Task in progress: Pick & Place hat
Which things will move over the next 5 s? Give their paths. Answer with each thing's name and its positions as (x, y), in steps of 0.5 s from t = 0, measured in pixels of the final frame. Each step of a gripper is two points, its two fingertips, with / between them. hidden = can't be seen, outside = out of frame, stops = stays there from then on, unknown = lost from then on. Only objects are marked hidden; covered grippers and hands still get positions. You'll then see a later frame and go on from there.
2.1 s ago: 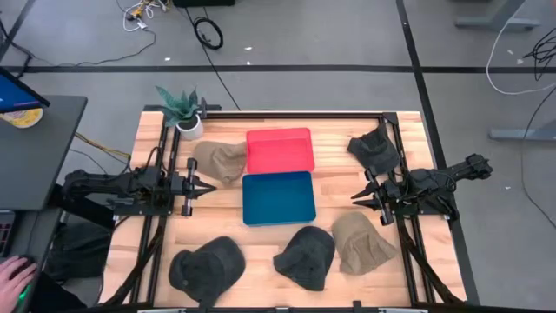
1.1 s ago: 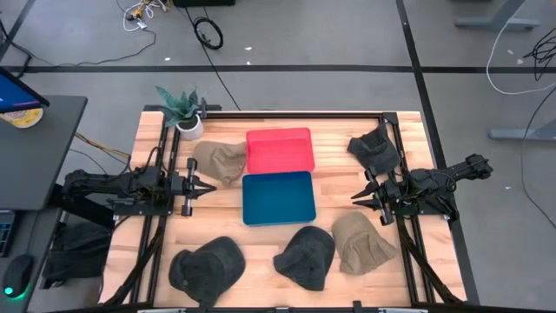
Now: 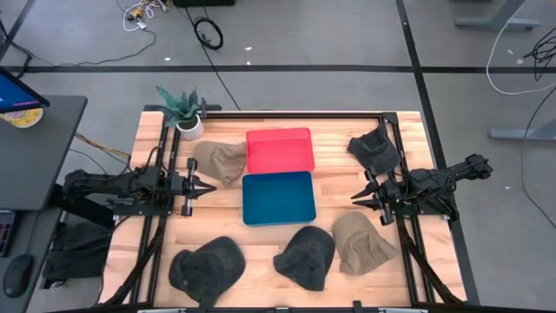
robot's right gripper: (353, 203)/(352, 199) (353, 203)/(352, 199) (353, 203)/(352, 199) (353, 203)/(352, 199) (353, 203)/(352, 199) (353, 203)/(352, 199) (353, 203)/(352, 198) (394, 175)/(392, 170) (407, 168)/(405, 163) (422, 137)/(420, 132) (438, 126)/(435, 121)

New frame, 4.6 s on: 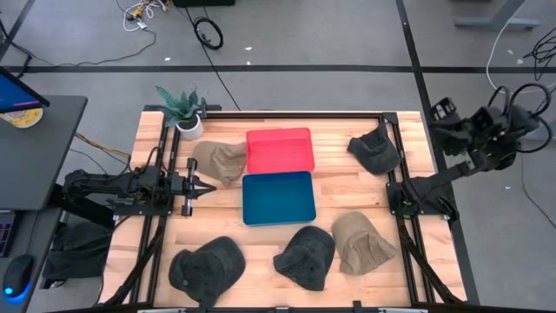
tan baseball cap: (361, 243) (361, 243) (361, 243) (361, 243) (361, 243) (361, 243) (361, 243) (361, 245) (357, 237) (348, 213) (318, 189)
robot's right gripper: (431, 131)/(428, 126) (440, 125)/(437, 119) (440, 124)/(436, 118) (386, 168)/(385, 163) (378, 212)/(377, 207) (374, 234)/(373, 230) (373, 237)/(370, 226) (367, 243)/(364, 231) (368, 237)/(367, 236) (360, 209)/(360, 209) (325, 179)/(325, 179)

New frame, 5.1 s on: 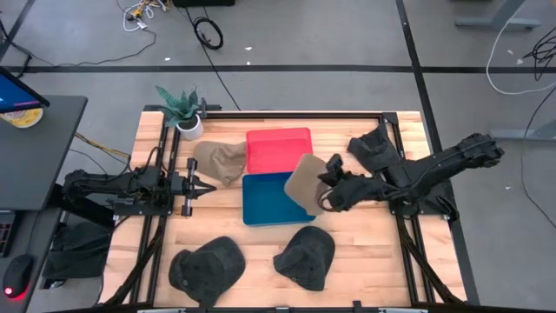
tan baseball cap: (311, 184) (294, 188) (287, 194) (281, 199) stops
black baseball cap: (306, 258) (306, 258) (306, 258) (306, 258) (306, 258) (306, 258) (305, 258) (305, 258) (298, 253) (292, 249) (267, 179)
robot's right gripper: (319, 177)/(319, 177) (294, 185)/(294, 185) (292, 189)/(289, 187) (307, 172)/(303, 162) (329, 219)/(325, 206) (329, 260)/(327, 250) (317, 261)/(314, 249) (316, 261)/(314, 248) (323, 257)/(323, 257) (301, 244)/(301, 244) (277, 169)/(277, 169)

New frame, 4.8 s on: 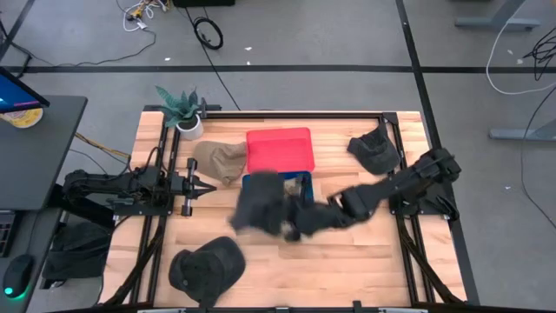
black baseball cap: (262, 204) (273, 140) (277, 143) (280, 145) (282, 148) stops
robot's right gripper: (275, 201)/(275, 201) (283, 140)/(283, 140) (287, 141)/(287, 141) (288, 139)/(289, 138) (290, 140)/(295, 134) (295, 144)/(301, 137) (289, 144)/(295, 138) (294, 143)/(295, 143) stops

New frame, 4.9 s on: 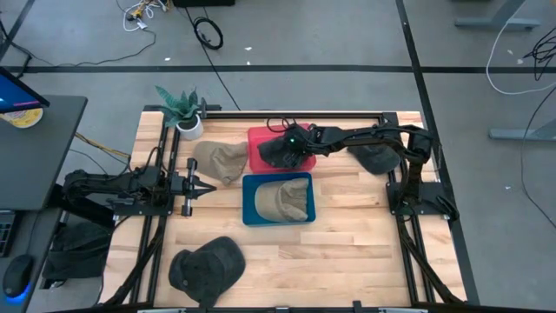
black baseball cap: (374, 150) (374, 150) (374, 150) (374, 150) (374, 150) (361, 143) (319, 137) (297, 142) (284, 148) stops
robot's right gripper: (294, 146)/(294, 146) (293, 147)/(296, 143) (322, 140)/(329, 131) (349, 146)/(357, 137) (369, 157)/(376, 149) (362, 147)/(362, 147) (323, 139)/(323, 139) (295, 142)/(295, 142) (288, 161)/(288, 161) (288, 158)/(288, 157) (288, 153)/(288, 144)

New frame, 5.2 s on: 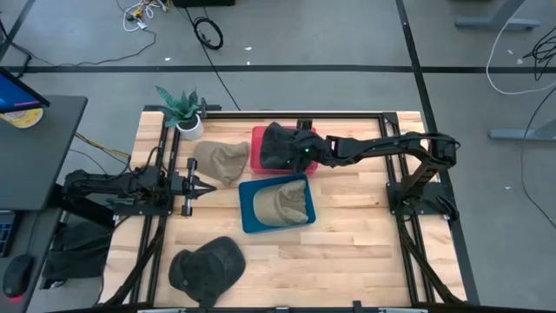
robot's left gripper: (216, 188)/(216, 189) (216, 188)/(216, 189) (217, 189)/(216, 190) (217, 188)/(216, 189) (217, 188)/(216, 189) (217, 189)/(216, 190) (217, 189)/(216, 190) (217, 189)/(216, 190) (217, 188)/(216, 190) (217, 178)/(217, 179) (216, 174)/(216, 175)
robot's right gripper: (286, 143)/(287, 136) (292, 140)/(292, 140) (296, 151)/(296, 151) (298, 139)/(298, 139) (307, 170)/(307, 168) (331, 182)/(331, 181) (350, 187)/(350, 185) (363, 187)/(363, 186) (359, 188)/(358, 186) (349, 198)/(348, 196) (348, 198)/(348, 197)

